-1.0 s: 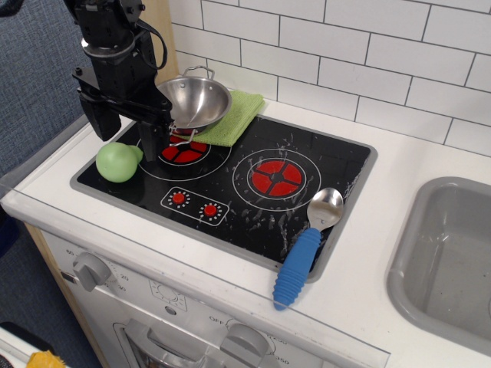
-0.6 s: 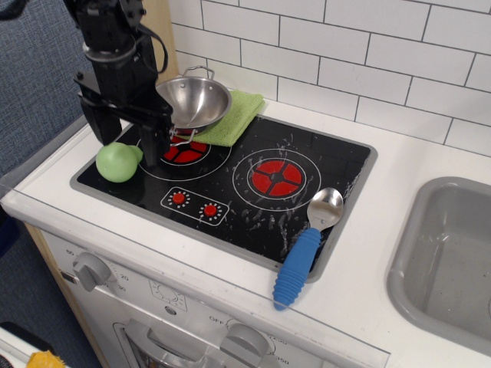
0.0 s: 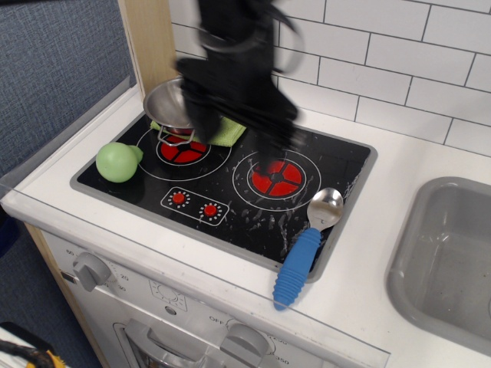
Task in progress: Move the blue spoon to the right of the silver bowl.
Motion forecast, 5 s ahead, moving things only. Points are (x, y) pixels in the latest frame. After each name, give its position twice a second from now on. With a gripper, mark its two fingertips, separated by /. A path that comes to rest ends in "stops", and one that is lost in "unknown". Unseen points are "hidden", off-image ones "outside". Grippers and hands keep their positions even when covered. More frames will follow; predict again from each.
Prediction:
spoon with blue handle: (306, 248) (306, 248) (306, 248) (307, 248) (307, 247) (310, 176) (270, 126) (264, 140) stops
black robot gripper: (206, 142)/(266, 171) (242, 228)/(307, 257) (265, 271)/(328, 300) (265, 278)/(311, 301) (269, 280)/(302, 298) (274, 200)/(307, 220) (238, 152)/(267, 163) (233, 163)/(260, 174) (231, 167)/(274, 182) (229, 137)/(277, 155) (222, 146)/(272, 166)

